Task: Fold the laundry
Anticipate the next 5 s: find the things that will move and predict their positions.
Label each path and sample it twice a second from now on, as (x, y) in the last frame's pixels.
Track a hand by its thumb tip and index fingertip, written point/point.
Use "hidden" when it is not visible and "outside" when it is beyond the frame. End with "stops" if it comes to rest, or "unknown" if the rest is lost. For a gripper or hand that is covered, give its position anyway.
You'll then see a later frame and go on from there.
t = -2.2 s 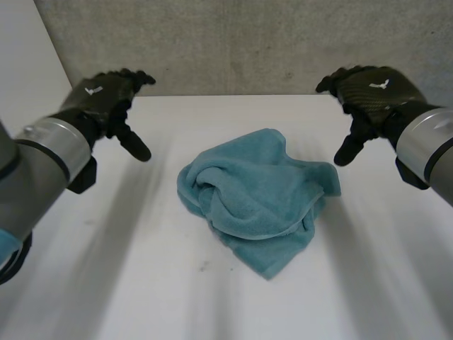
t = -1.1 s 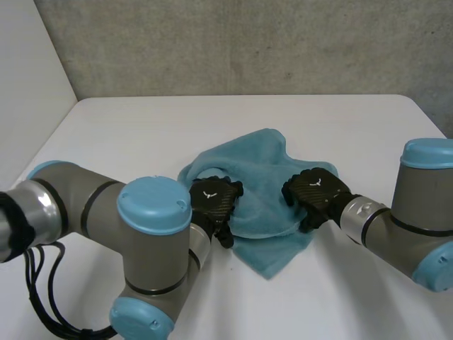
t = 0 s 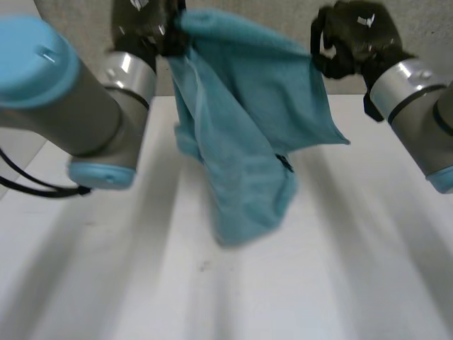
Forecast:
teal towel: (248, 117) (228, 160) (212, 194) (209, 191) (189, 181) (147, 191) (131, 182) (106, 152) (113, 161) (157, 158) (201, 154)
left robot hand: (183, 47)/(183, 18) (167, 138)/(170, 98) (153, 215)/(157, 174) (141, 217)/(143, 200) (116, 131)/(118, 107) (101, 74)/(102, 48) (42, 54)/(49, 34) (26, 33)/(35, 13) (30, 52)/(35, 34) (62, 88)/(68, 72) (95, 125)/(100, 109)
right robot hand: (317, 62)/(314, 51) (309, 126)/(305, 114) (303, 185)/(297, 167) (305, 218)/(290, 179) (296, 227)/(277, 180) (231, 227)/(222, 174) (241, 268)/(217, 208) (219, 282)/(196, 225) (230, 199)/(223, 181) (266, 182)/(255, 161) (302, 165)/(288, 142)

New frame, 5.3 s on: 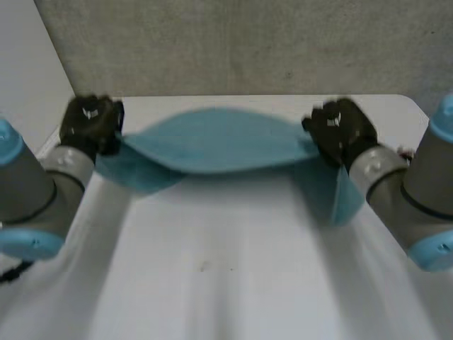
teal towel: (228, 152) (242, 168) (248, 174) (242, 173) (234, 170) (234, 155) (233, 110) (227, 107) (228, 173) (231, 172) (234, 172)
left robot hand: (115, 147)/(119, 132) (105, 155)/(108, 140) (99, 158)/(102, 142) (90, 156)/(94, 141) (75, 155)/(80, 140) (81, 123)/(87, 107) (89, 98)/(95, 81) (88, 141)/(95, 123) (97, 198)/(106, 174) (94, 209)/(104, 178) (91, 220)/(101, 183)
right robot hand: (323, 154)/(307, 130) (350, 210)/(344, 178) (367, 234)/(365, 210) (390, 213)/(387, 198) (421, 175)/(416, 162) (414, 132)/(405, 118) (390, 102)/(379, 83) (378, 140)/(368, 121) (372, 204)/(360, 188) (384, 202)/(373, 186) (396, 199)/(386, 184)

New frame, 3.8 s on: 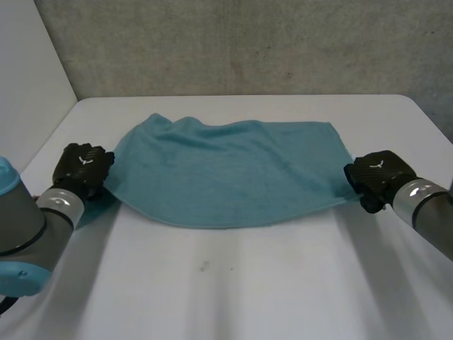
teal towel: (226, 173) (230, 173) (233, 172) (235, 172) (235, 169) (238, 137) (243, 85) (248, 34) (226, 101) (232, 160) (235, 159)
left robot hand: (98, 194)/(108, 173) (95, 205)/(105, 177) (92, 215)/(102, 181) (88, 222)/(98, 185) (78, 215)/(87, 192) outside outside outside (82, 142)/(89, 123) (100, 202)/(108, 180) (96, 201)/(103, 177)
right robot hand: (367, 205)/(355, 189) (379, 202)/(368, 187) (391, 200)/(381, 185) (400, 198)/(392, 183) (399, 194)/(392, 179) outside outside outside (377, 144)/(368, 128) (371, 201)/(364, 188) (389, 191)/(385, 180)

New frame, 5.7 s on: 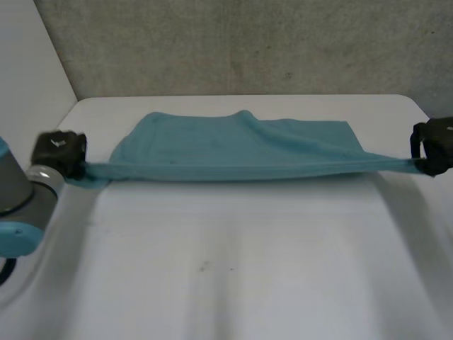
teal towel: (239, 150) (242, 166) (247, 162) (242, 121) (243, 188) (251, 203) (245, 175) (248, 181) (248, 181) (248, 181) (299, 188)
left robot hand: (80, 174)/(84, 159) (49, 133)/(57, 113) (81, 146)/(91, 128) (98, 152)/(105, 133) (57, 237)/(71, 217) (83, 199)/(99, 179) (101, 149)/(114, 125) (96, 149)/(115, 92) (104, 176)/(115, 108) (106, 184)/(116, 119) (107, 186)/(117, 121)
right robot hand: (420, 166)/(415, 155) (442, 145)/(436, 130) (415, 147)/(403, 132) (388, 149)/(377, 132) (446, 231)/(425, 214) (430, 202)/(411, 183) (384, 144)/(373, 122) (392, 140)/(384, 87) (411, 204)/(397, 156) (405, 207)/(399, 181) outside

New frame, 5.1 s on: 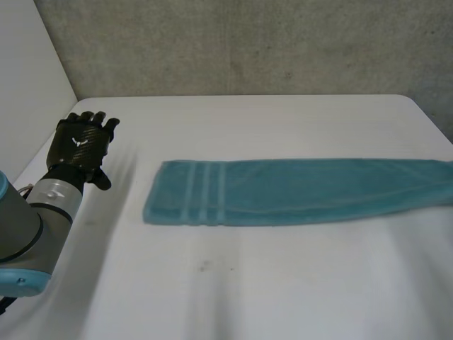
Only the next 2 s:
teal towel: (311, 190) (265, 188) (243, 192) stops
left robot hand: (107, 186)/(117, 121) (105, 185)/(114, 119) (112, 186)/(123, 120) (181, 200)/(196, 138) (178, 192)/(190, 128)
right robot hand: outside (263, 140)/(238, 110) (213, 171)/(183, 125) (310, 218)/(295, 177) (328, 223)/(319, 193)

